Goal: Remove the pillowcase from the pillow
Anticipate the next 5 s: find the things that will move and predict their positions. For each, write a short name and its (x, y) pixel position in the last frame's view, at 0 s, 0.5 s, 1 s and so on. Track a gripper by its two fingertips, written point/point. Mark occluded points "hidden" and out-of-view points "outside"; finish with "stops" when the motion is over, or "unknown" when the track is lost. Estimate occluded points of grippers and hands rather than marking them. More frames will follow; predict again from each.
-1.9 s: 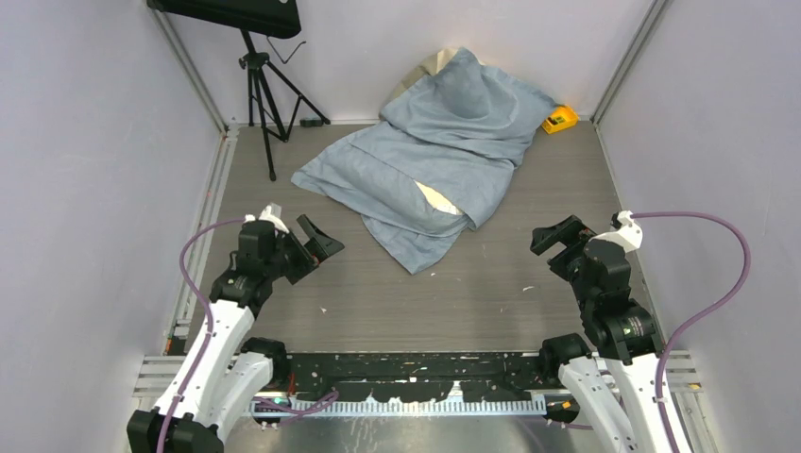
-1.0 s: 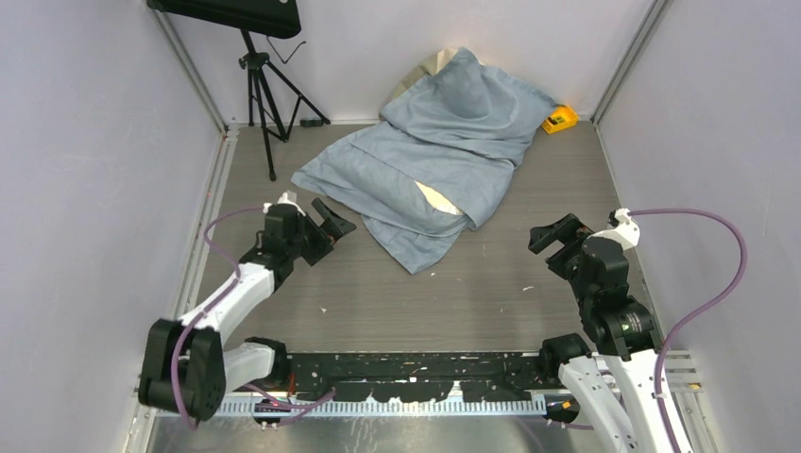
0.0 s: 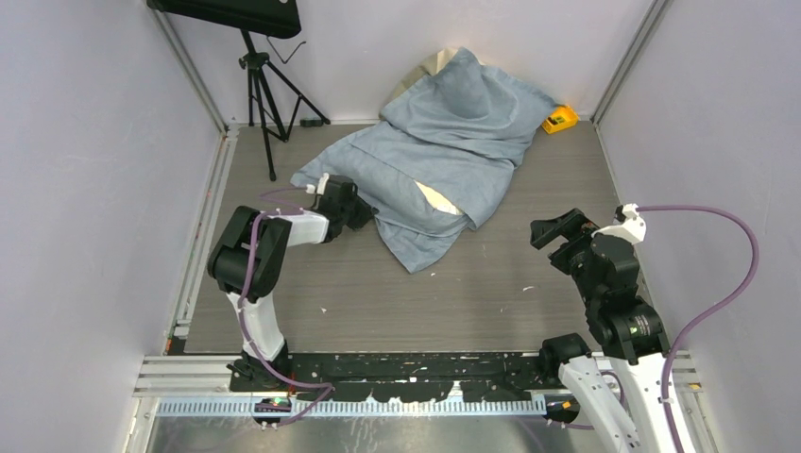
blue pillowcase: (433, 158) (432, 160) (406, 191) (402, 201) stops
cream and yellow pillow: (433, 153) (429, 156) (402, 190) (398, 201) stops
robot's left gripper: (374, 212)/(376, 209) (349, 205)/(350, 205) (316, 236)/(316, 235) (311, 247)/(311, 247) (311, 252)/(312, 252) stops
robot's right gripper: (534, 222)/(562, 243) (520, 222)/(549, 242) (488, 209)/(514, 222) (440, 209)/(466, 207) (396, 222)/(416, 209) (389, 230)/(403, 219) (402, 221)/(424, 206) (375, 238)/(400, 215) (399, 221)/(423, 202) (398, 219)/(418, 203) (419, 212)/(419, 212)

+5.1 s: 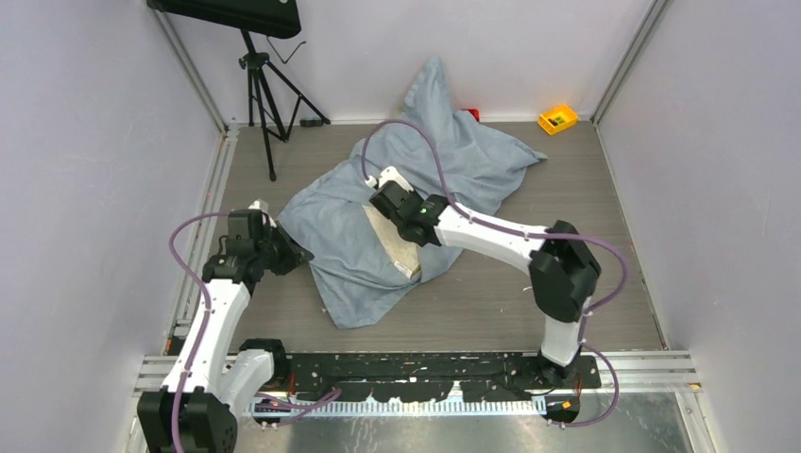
blue pillowcase: (400, 204) (415, 204) (457, 215) (446, 219) (446, 219) (446, 219) (446, 219) (446, 219) (445, 221) stops
cream and yellow pillow: (397, 204) (409, 202) (442, 215) (434, 219) (434, 219) (434, 219) (432, 220) (432, 220) (431, 222) stops
robot's left gripper: (310, 255)/(310, 255) (328, 242)/(328, 242) (359, 213)/(359, 213) (301, 230)/(311, 225) (339, 226)/(374, 224) (355, 226)/(374, 224) (341, 231)/(341, 231) (341, 249)/(359, 242) (354, 270)/(367, 267) (343, 291)/(361, 284) (348, 305)/(356, 302)
robot's right gripper: (422, 215)/(422, 215) (374, 274)/(374, 273) (390, 229)/(390, 229) (444, 223)/(445, 223) (427, 231)/(428, 231) (427, 234)/(427, 234) (430, 234)/(430, 234) (434, 246)/(434, 246) stops

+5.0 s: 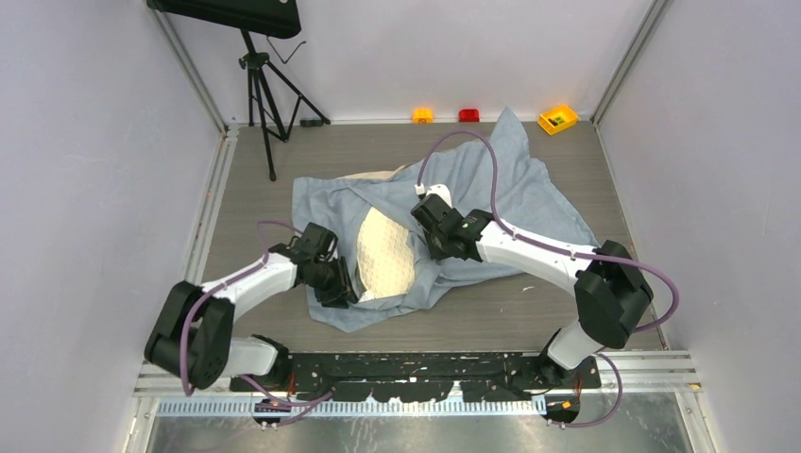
blue pillowcase: (443, 226) (443, 226) (443, 226) (443, 226) (449, 225) (449, 229) (446, 231) (446, 231) (447, 234) (454, 237) (460, 239)
cream and yellow pillow: (429, 228) (429, 228) (429, 228) (429, 228) (438, 224) (439, 225) (437, 227) (437, 229) (438, 231) (442, 234) (447, 235)
robot's left gripper: (348, 305)/(357, 302) (324, 297)/(347, 290) (361, 273)/(386, 264) (371, 277)/(392, 265) (390, 245)/(390, 245) (392, 236)/(393, 236) (389, 239)/(389, 238) (387, 240)/(388, 239) (354, 229)/(378, 217) (342, 228)/(353, 222) (328, 247)/(332, 243)
robot's right gripper: (437, 249)/(437, 249) (440, 247)/(441, 247) (438, 247)/(438, 246) (434, 250)/(434, 250) (427, 250)/(437, 247) (414, 246)/(440, 234) (403, 261)/(427, 233) (387, 273)/(405, 249) (413, 261)/(413, 260) (422, 260)/(423, 259) (454, 250)/(455, 249)

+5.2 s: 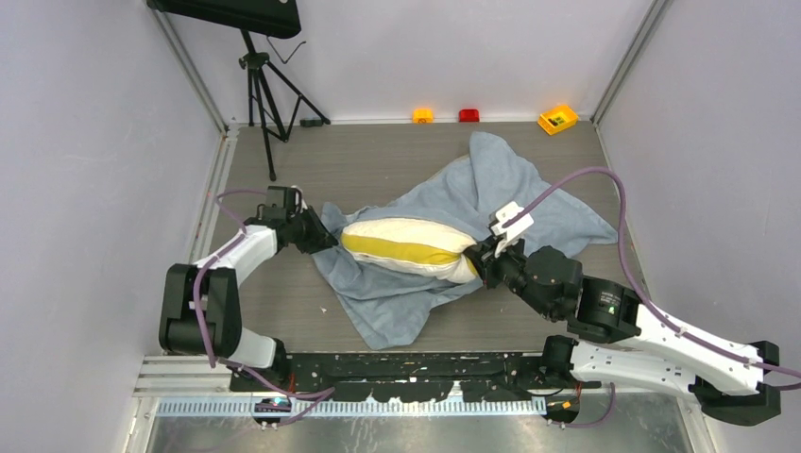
blue pillowcase: (462, 240) (474, 246) (476, 262) (479, 267) (485, 264) (489, 265) (489, 265) (493, 265) (465, 252) (439, 240) (439, 241)
cream and yellow pillow: (449, 234) (451, 243) (453, 256) (456, 259) (457, 257) (457, 259) (457, 259) (455, 254) (423, 242) (398, 233) (399, 233)
robot's left gripper: (332, 244)/(336, 241) (364, 221)/(368, 218) (375, 190)/(386, 179) (337, 203)/(353, 184) (339, 268)/(357, 249) (340, 255)/(359, 236) (361, 255)/(380, 240) (379, 237)/(380, 237) (317, 209)/(318, 208) stops
robot's right gripper: (465, 244)/(466, 243) (423, 270)/(424, 269) (416, 288)/(416, 286) (393, 303)/(412, 275) (394, 266)/(419, 249) (403, 231)/(437, 223) (404, 220)/(436, 221) (425, 229)/(427, 229) (503, 225)/(504, 226) (482, 214)/(508, 226) (475, 219)/(502, 228)

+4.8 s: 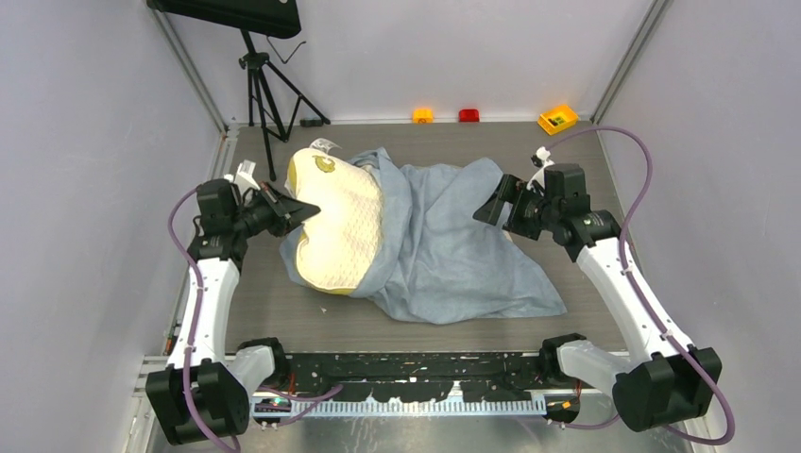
blue pillowcase: (439, 240) (439, 241) (439, 242) (437, 244) (439, 243) (440, 243) (452, 240) (468, 241) (479, 247) (488, 251) (486, 251)
cream and yellow pillow: (399, 233) (399, 233) (399, 233) (394, 240) (396, 240) (395, 239) (389, 224) (390, 218) (395, 233) (399, 247) (399, 248)
robot's left gripper: (318, 209)/(318, 209) (318, 209)/(318, 208) (316, 210)/(316, 209) (313, 223)/(314, 223) (316, 225)/(317, 225) (317, 222)/(317, 221) (299, 193)/(300, 193) (302, 199)/(303, 198) (316, 231)/(317, 231) (321, 237)/(322, 237) (321, 239)/(322, 239)
robot's right gripper: (475, 216)/(503, 226) (479, 220)/(508, 231) (490, 211)/(520, 225) (479, 210)/(506, 223) (413, 236)/(443, 242) (374, 257)/(395, 258) (443, 241)/(443, 241) (515, 220)/(515, 220) (505, 218)/(539, 226) (459, 200)/(493, 202) (398, 207)/(429, 196)

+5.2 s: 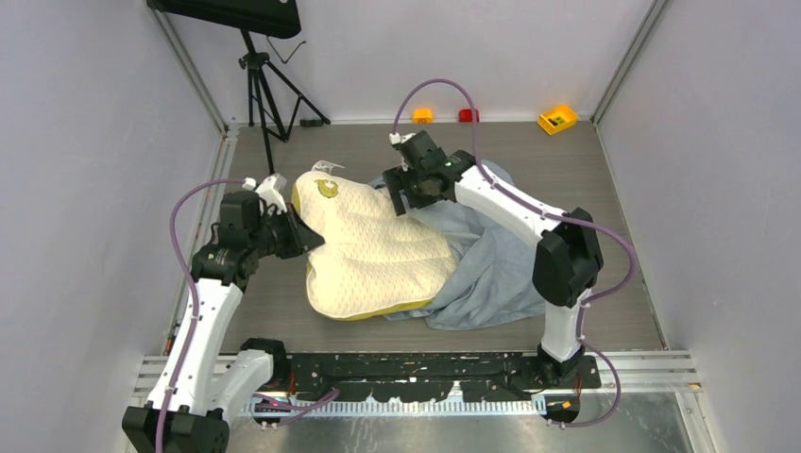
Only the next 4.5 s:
blue pillowcase: (486, 250) (490, 253) (490, 262) (488, 260) (486, 260) (486, 260) (486, 259) (484, 247) (482, 232) (484, 226)
cream and yellow pillow: (399, 248) (399, 244) (390, 234) (388, 239) (388, 240) (388, 240) (388, 240) (389, 237) (390, 234) (392, 223)
robot's left gripper: (321, 239)/(322, 239) (317, 239)/(318, 239) (292, 233)/(293, 232) (301, 235)/(302, 235) (302, 234)/(303, 233) (302, 234)/(303, 234) (302, 234)/(303, 234) (296, 233)/(297, 233) (281, 230)/(282, 230) (293, 222)/(294, 221)
robot's right gripper: (398, 210)/(428, 199) (458, 186)/(458, 186) (530, 186)/(530, 186) (500, 166)/(532, 179) (471, 210)/(504, 217) (463, 251)/(497, 259) (429, 269)/(464, 273) (470, 263)/(472, 263) (536, 235)/(537, 236) (534, 239)/(534, 239)

